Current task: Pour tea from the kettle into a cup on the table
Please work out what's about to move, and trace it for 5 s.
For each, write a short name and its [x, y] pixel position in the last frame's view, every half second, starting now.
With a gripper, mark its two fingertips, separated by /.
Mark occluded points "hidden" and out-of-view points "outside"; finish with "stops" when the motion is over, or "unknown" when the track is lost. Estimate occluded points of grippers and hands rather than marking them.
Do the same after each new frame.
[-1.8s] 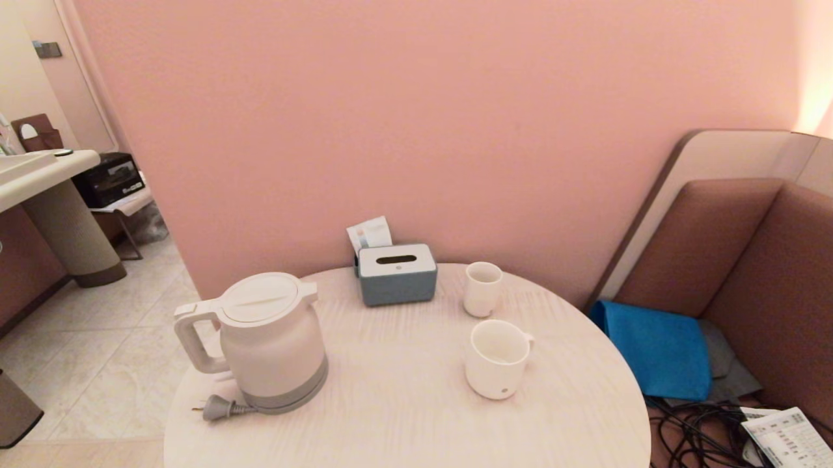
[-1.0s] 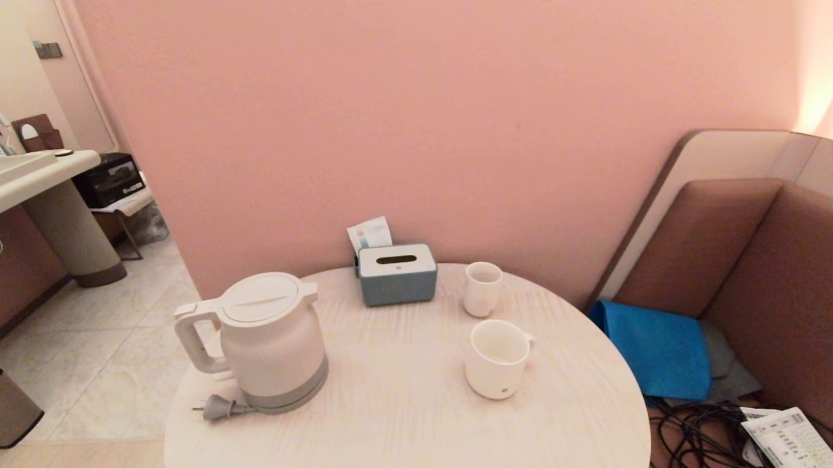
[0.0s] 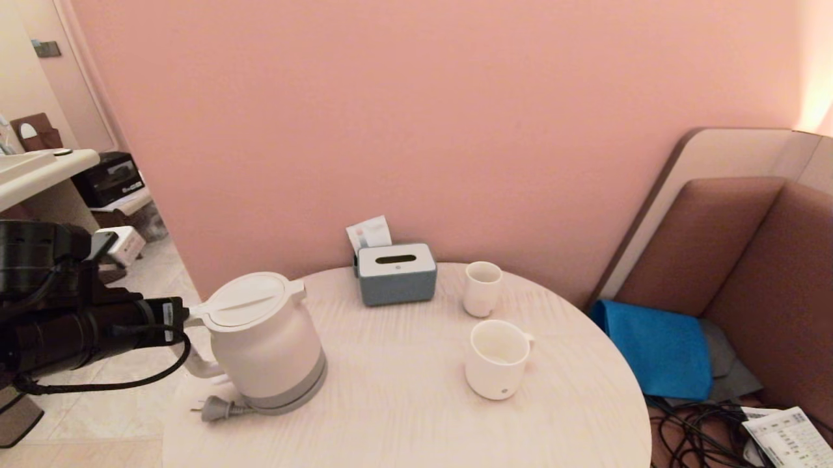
robot's left gripper: [187, 316]/[190, 316] [185, 306]/[187, 306] [181, 281]/[184, 280] [159, 352]/[162, 352] [183, 357]/[186, 357] [190, 359]/[192, 358] [188, 350]/[191, 350] [188, 349]/[191, 348] [170, 356]/[207, 351] [165, 351]/[218, 342] [165, 332]/[222, 323]

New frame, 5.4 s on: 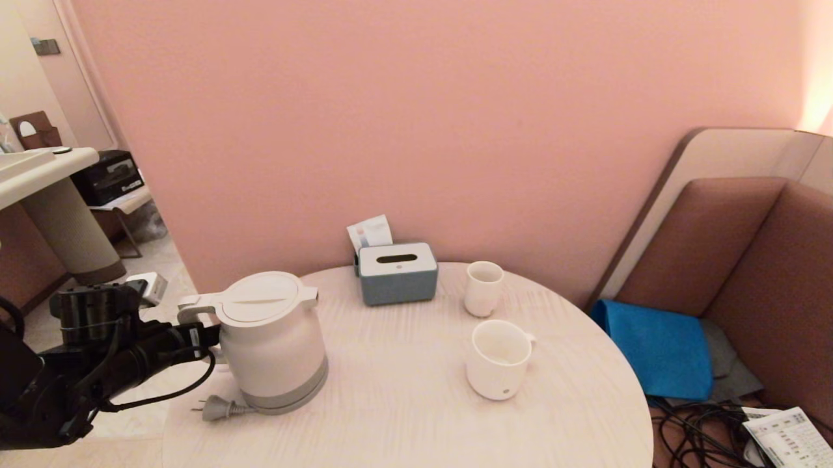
white electric kettle: [267, 339] [268, 339] [269, 339] [269, 339] [269, 339] [269, 339] [267, 339] [263, 338] [267, 337] [270, 337] [277, 320]
robot's left gripper: [181, 328]/[235, 320] [183, 324]/[236, 316] [178, 310]/[233, 303] [176, 310]/[231, 302] [173, 323]/[229, 314] [173, 317]/[229, 310] [174, 311]/[228, 305] [197, 309]/[210, 307] [200, 309]/[210, 308] [210, 299]/[221, 298] [213, 278]/[223, 277]

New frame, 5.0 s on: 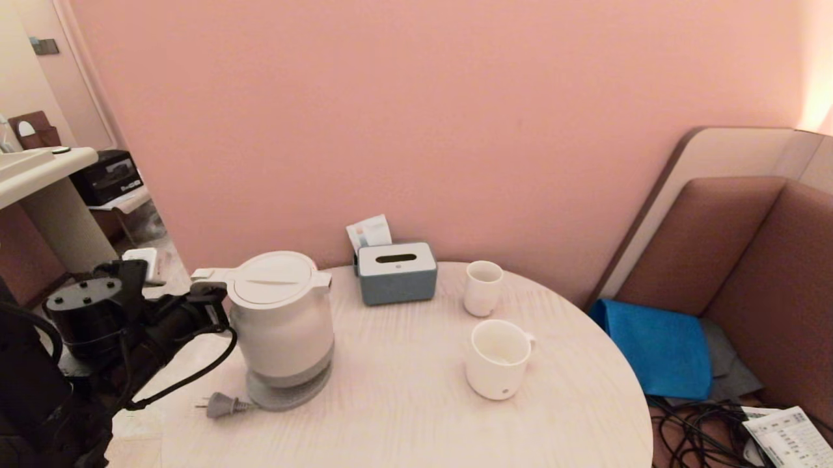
white electric kettle: [277, 320] [295, 300] [327, 278] [366, 264] [389, 269] [399, 278] [403, 289] [409, 306] [414, 317] [417, 312] [419, 306]
robot's left gripper: [213, 278]/[223, 277] [224, 260]/[235, 259] [265, 224]/[276, 224] [311, 195]/[322, 197] [345, 196]/[356, 199] [362, 208]/[372, 212] [368, 217]/[378, 222] [377, 235]/[386, 241] [385, 246]/[394, 252] [392, 240]/[401, 247] [391, 234]/[400, 241]

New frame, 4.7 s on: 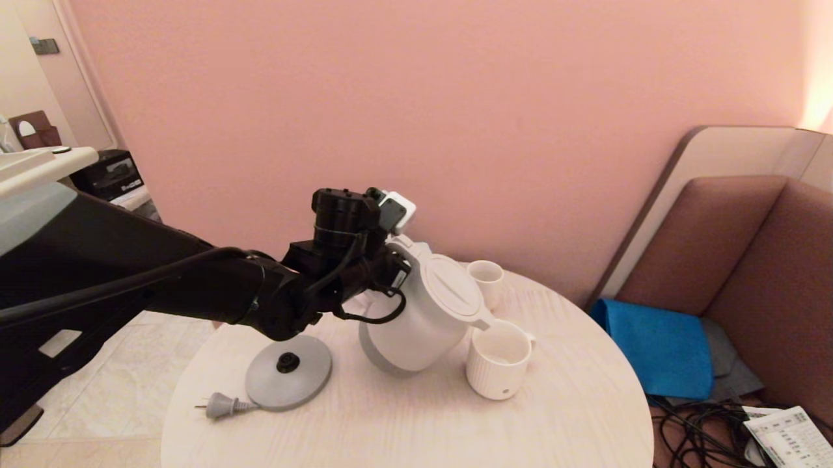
white electric kettle: [418, 309] [420, 304] [420, 293] [425, 293] [427, 295] [432, 294] [429, 293] [428, 293] [430, 292] [434, 288] [435, 282]
robot's left gripper: [392, 237]/[401, 243] [395, 229]/[404, 236] [400, 215]/[408, 222] [405, 216]/[413, 224] [413, 217]/[421, 225] [419, 212]/[427, 221] [421, 212]/[428, 221] [423, 211]/[430, 221] [430, 211]/[436, 221] [433, 205]/[439, 215] [437, 199]/[442, 210]

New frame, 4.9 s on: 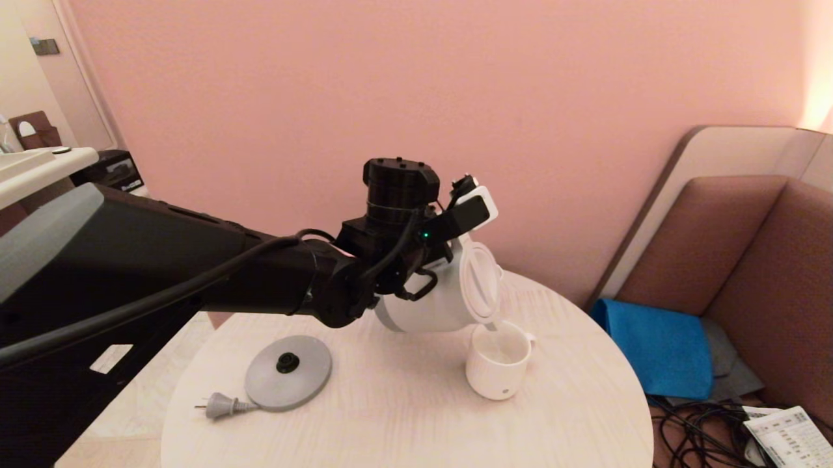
white electric kettle: [435, 282] [436, 283] [437, 284] [437, 285] [441, 281] [438, 279] [440, 270] [428, 244] [383, 248] [324, 276] [278, 306]
robot's left gripper: [436, 200]/[442, 210] [439, 200]/[445, 210] [441, 200]/[445, 211] [442, 201]/[446, 212] [443, 198]/[448, 208] [431, 196]/[438, 205] [413, 196]/[422, 204] [373, 181]/[384, 184] [319, 200]/[331, 201] [242, 223]/[254, 222] [200, 262]/[213, 261]

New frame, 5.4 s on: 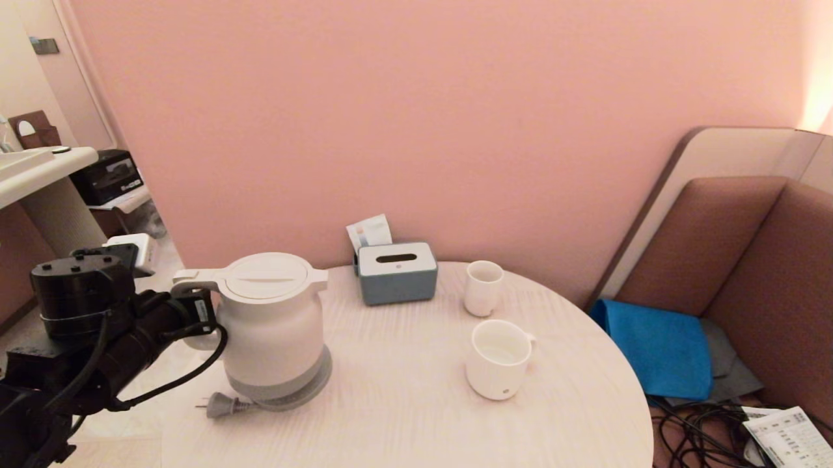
robot's left gripper: [192, 281]/[204, 280] [194, 299]/[206, 297] [197, 305]/[210, 303] [201, 309]/[213, 307] [205, 299]/[217, 297] [199, 305]/[211, 303] [199, 315]/[210, 313] [199, 317]/[211, 315] [200, 317]/[211, 315] [200, 318]/[212, 316] [184, 322]/[227, 315]

